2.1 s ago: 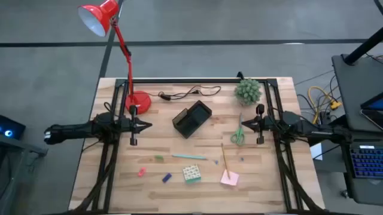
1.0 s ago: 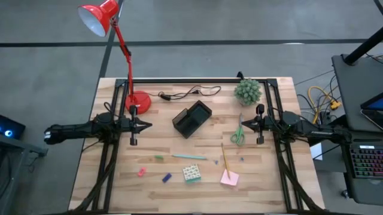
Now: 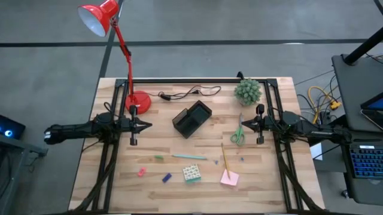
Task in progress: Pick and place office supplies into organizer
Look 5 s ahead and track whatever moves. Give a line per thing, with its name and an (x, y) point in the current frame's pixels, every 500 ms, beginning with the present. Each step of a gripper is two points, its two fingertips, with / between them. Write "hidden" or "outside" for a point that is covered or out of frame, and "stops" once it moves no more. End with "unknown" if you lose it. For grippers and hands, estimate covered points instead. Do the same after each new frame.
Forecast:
robot's left gripper: (152, 125)/(152, 125) (152, 125)/(152, 125) (152, 125)/(152, 125) (152, 125)/(152, 125) (152, 125)/(152, 125) (152, 125)/(152, 125) (152, 125)/(152, 125) (151, 124)/(151, 124) (150, 123)/(150, 123) (148, 121)/(148, 121) (144, 115)/(144, 115)
robot's right gripper: (241, 123)/(241, 123) (241, 123)/(241, 123) (241, 123)/(241, 123) (241, 123)/(241, 123) (241, 123)/(241, 123) (241, 123)/(241, 123) (241, 123)/(241, 123) (241, 123)/(241, 123) (243, 117)/(243, 117) (248, 111)/(248, 110) (245, 114)/(245, 110)

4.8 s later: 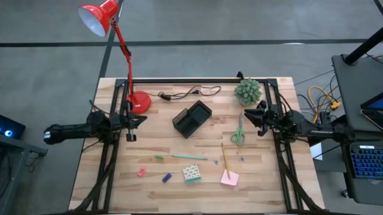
robot's right gripper: (244, 113)/(244, 110) (242, 112)/(241, 109) (228, 116)/(229, 115) (229, 141)/(232, 139) (227, 155)/(230, 153) (225, 159)/(231, 156) (223, 160)/(229, 157) (224, 162)/(230, 159) (225, 163)/(228, 160) stops

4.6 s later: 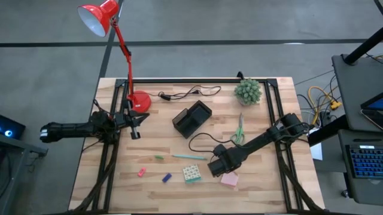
yellow pencil: (226, 162) hidden hidden hidden hidden hidden (182, 110) (182, 112) (181, 113) stops
robot's right gripper: (226, 162)/(227, 162) (225, 162)/(226, 162) (222, 158)/(222, 158) (207, 147)/(208, 146) (191, 126)/(192, 126) (183, 110)/(183, 110) (178, 103)/(178, 103) (181, 106)/(181, 106) (180, 109)/(180, 109) (179, 112)/(179, 112) (179, 114)/(180, 112)

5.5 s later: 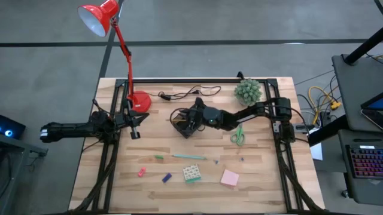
robot's right gripper: (178, 113)/(179, 111) (177, 126)/(178, 122) (190, 150)/(190, 143) (198, 158)/(198, 150) (195, 162)/(195, 156) (202, 159)/(202, 153) (206, 162)/(206, 156) (206, 161)/(206, 157) (206, 160)/(206, 159) (203, 159)/(203, 159) (202, 158)/(202, 158)

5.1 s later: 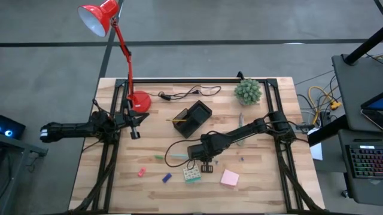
teal pen: (187, 156) (190, 142) (193, 127) (191, 119) (189, 119) (189, 118) hidden hidden hidden (182, 116) (182, 117)
robot's right gripper: (203, 157)/(203, 157) (206, 148)/(206, 148) (211, 128)/(211, 127) (212, 118)/(212, 118) (212, 115)/(212, 115) (212, 105)/(212, 105) (209, 101)/(209, 101) (208, 98)/(208, 98) (208, 96)/(208, 96) (204, 96)/(203, 96) (201, 98)/(200, 98)

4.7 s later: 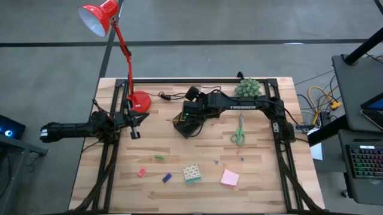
robot's right gripper: (203, 97)/(203, 97) (199, 100)/(199, 100) (194, 102)/(193, 102) (195, 99)/(195, 99) (195, 98)/(195, 98) (196, 100)/(194, 99) (189, 94)/(187, 93) (177, 113)/(177, 110) (203, 124)/(203, 122) (228, 130)/(229, 128) (236, 146)/(239, 144)

